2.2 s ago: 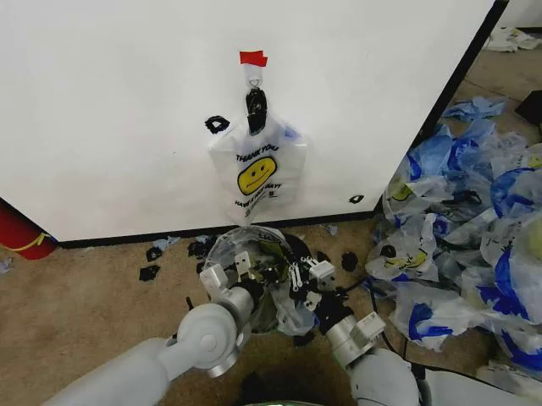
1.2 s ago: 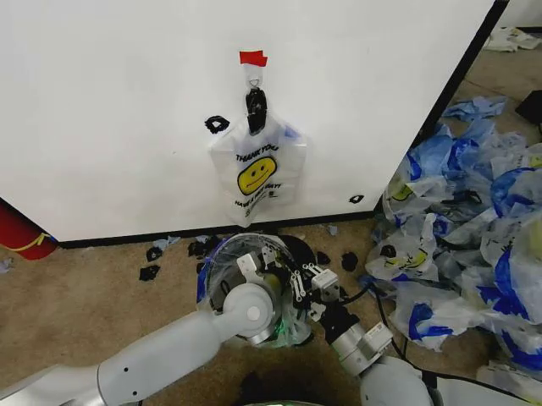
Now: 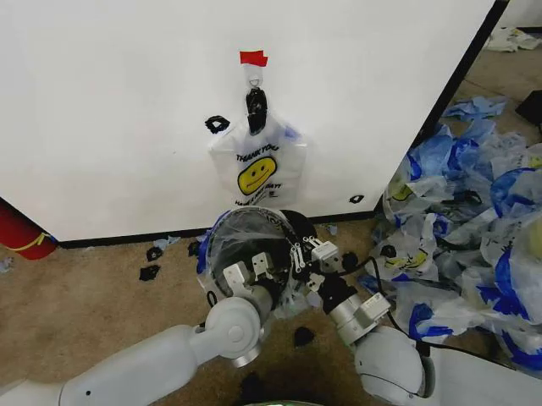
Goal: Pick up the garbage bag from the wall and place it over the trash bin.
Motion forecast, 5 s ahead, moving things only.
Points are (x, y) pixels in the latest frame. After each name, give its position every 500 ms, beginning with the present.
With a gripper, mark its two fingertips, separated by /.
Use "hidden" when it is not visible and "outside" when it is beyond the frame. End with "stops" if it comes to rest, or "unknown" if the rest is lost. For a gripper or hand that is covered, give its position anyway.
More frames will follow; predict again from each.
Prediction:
black round trash bin: (262, 257) (259, 268) (258, 269) (258, 270) (258, 267) (259, 263) (260, 255) (268, 243) (280, 232) (285, 223) (288, 219)
translucent smiley-face garbage bag: (253, 263) (252, 273) (251, 274) (251, 276) (252, 273) (254, 269) (255, 261) (260, 250) (273, 238) (279, 229) (281, 224)
robot's left gripper: (293, 267)/(293, 267) (289, 255)/(289, 255) (289, 245)/(289, 245) (286, 249)/(286, 249) (276, 250)/(276, 250) (260, 232)/(260, 231) (230, 215)/(230, 215) (213, 218)/(224, 214) (197, 220)/(225, 212) (212, 219)/(239, 206) (214, 224)/(237, 213)
robot's right gripper: (286, 222)/(285, 223) (283, 233)/(282, 233) (276, 246)/(275, 246) (285, 235)/(284, 236) (294, 231)/(293, 231) (299, 235)/(298, 235) (299, 231)/(298, 231) (313, 219)/(312, 218) (325, 212)/(324, 212) (332, 203)/(331, 203) (334, 199)/(334, 199)

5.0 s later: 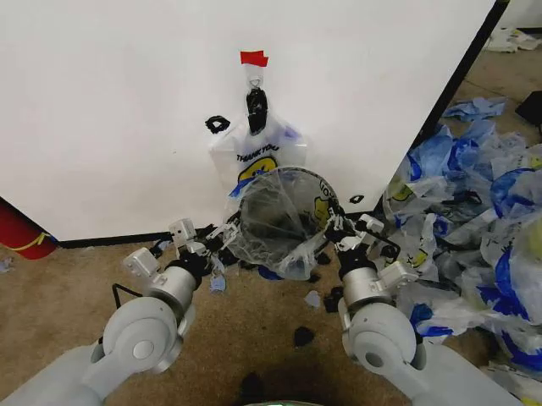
robot's left gripper: (214, 224)/(237, 213) (221, 222)/(229, 218) (224, 224)/(224, 224) (206, 218)/(210, 216) (220, 221)/(236, 208) (223, 231)/(243, 212) (228, 225)/(237, 216) (232, 224)/(232, 224) (234, 229)/(234, 229) (233, 233)/(233, 233) (219, 234)/(233, 224)

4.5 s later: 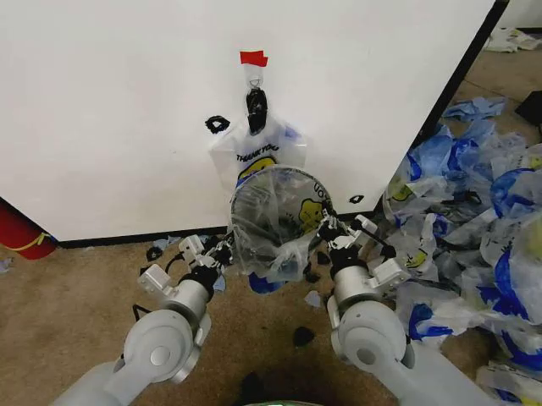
black round trash bin: (282, 218) (284, 221) (277, 239) (265, 266) (258, 283) (255, 288) (253, 289) (253, 290) (259, 291) stops
translucent smiley-face garbage bag: (279, 223) (280, 229) (273, 248) (260, 278) (253, 296) (251, 300) (250, 301) (250, 302) (255, 302) stops
robot's left gripper: (233, 233)/(233, 233) (219, 234)/(233, 224) (198, 239)/(224, 223) (199, 239)/(225, 222) (200, 240)/(226, 224) (201, 241)/(227, 225) (201, 242)/(227, 226) (200, 243)/(226, 227) (200, 243)/(226, 227) (201, 245)/(227, 230) (201, 228)/(231, 219)
robot's right gripper: (328, 202)/(327, 201) (330, 205)/(329, 205) (325, 224)/(324, 224) (307, 253)/(307, 252) (296, 267)/(296, 267) (294, 270)/(294, 270) (289, 269)/(288, 269) (293, 270)/(286, 268) (300, 273)/(279, 268) (312, 276)/(286, 270) (362, 198)/(332, 197)

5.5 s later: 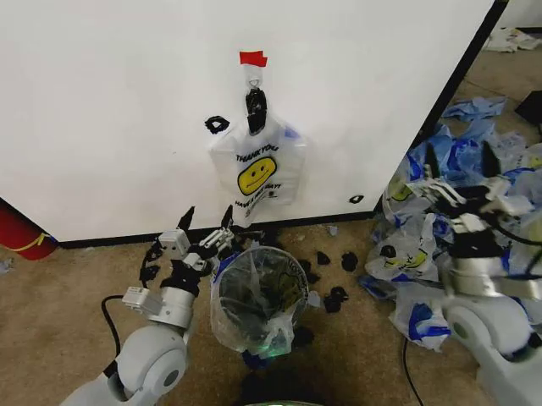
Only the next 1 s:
robot's left gripper: (193, 207)/(228, 205) (178, 204)/(213, 200) (144, 194)/(181, 192)
robot's right gripper: (492, 143)/(442, 147) (538, 183)/(476, 180) (491, 213)/(437, 210)

